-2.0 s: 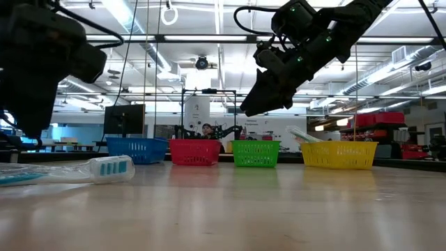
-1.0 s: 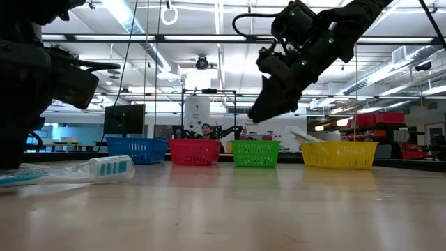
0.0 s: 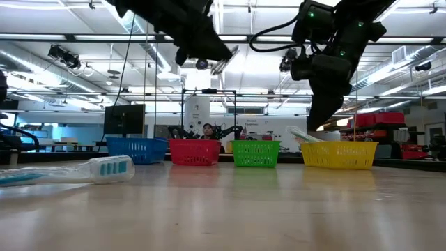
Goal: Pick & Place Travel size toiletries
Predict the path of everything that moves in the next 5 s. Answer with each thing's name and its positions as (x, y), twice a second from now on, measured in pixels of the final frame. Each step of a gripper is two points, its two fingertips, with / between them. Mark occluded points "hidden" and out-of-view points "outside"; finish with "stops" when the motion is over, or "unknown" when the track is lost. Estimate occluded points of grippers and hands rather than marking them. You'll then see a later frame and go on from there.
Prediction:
wrapped blue and white toothbrush: (61, 172) (61, 172) (61, 172) (61, 172) (61, 172) (61, 172) (61, 172) (57, 171) (52, 170) (68, 163) (164, 131)
small clear-wrapped toiletry: (224, 61) (239, 110) (249, 133) hidden hidden hidden hidden hidden hidden hidden hidden
robot's left gripper: (229, 60)/(231, 57) (246, 103)/(248, 102) (250, 135)/(255, 135) (237, 123)/(245, 122) (167, 57)/(173, 56) (125, 85)/(127, 80) (131, 77)/(133, 70) (136, 69)/(138, 61) (136, 69)/(137, 62) stops
robot's right gripper: (311, 126)/(313, 130) (331, 134)/(332, 137) (327, 134)/(329, 136) (316, 131)/(318, 133) (262, 83)/(260, 92) (199, 60)/(193, 71) (123, 91)/(118, 103) (98, 165)/(97, 169) (100, 180)/(100, 180) (113, 164)/(112, 167) (198, 122)/(198, 121)

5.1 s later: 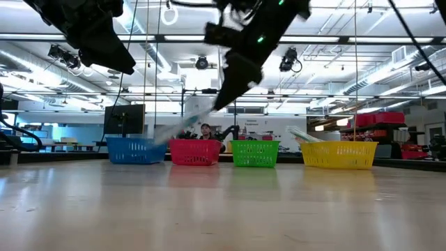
wrapped blue and white toothbrush: (183, 125) (287, 92) (305, 110) (323, 127) (334, 138) stops
robot's right gripper: (212, 110)/(213, 108) (306, 77)/(310, 73) (348, 113)/(354, 108) (350, 141)/(355, 136) (348, 134)/(353, 128) (353, 137)/(360, 131) (350, 146)/(360, 136) (338, 126)/(349, 120) (324, 135)/(334, 132) (331, 145)/(340, 143) (334, 144)/(335, 144)

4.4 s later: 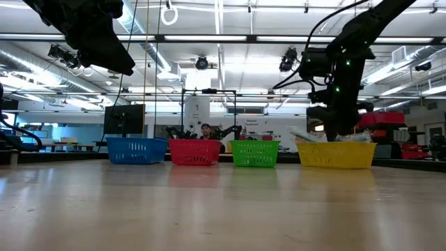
wrapped blue and white toothbrush: (338, 138) (335, 137) (333, 136) (331, 136) (330, 141) stops
robot's left gripper: (132, 73)/(134, 66) (132, 73)/(134, 66) (132, 73)/(134, 66) (132, 73)/(134, 66) (132, 73)/(135, 66) (131, 63)/(133, 54) (112, 39)/(107, 30) (103, 14)/(92, 5) (100, 22)/(89, 15) (102, 35)/(92, 29) (95, 35)/(83, 28)
robot's right gripper: (331, 143)/(341, 140) (333, 145)/(335, 144) (324, 121)/(325, 121) (318, 135)/(319, 135) (319, 141)/(324, 138) (288, 101)/(294, 99) (286, 40)/(285, 40) (318, 34)/(318, 34) (349, 33)/(349, 33) (356, 42)/(355, 42) (351, 48)/(351, 48)

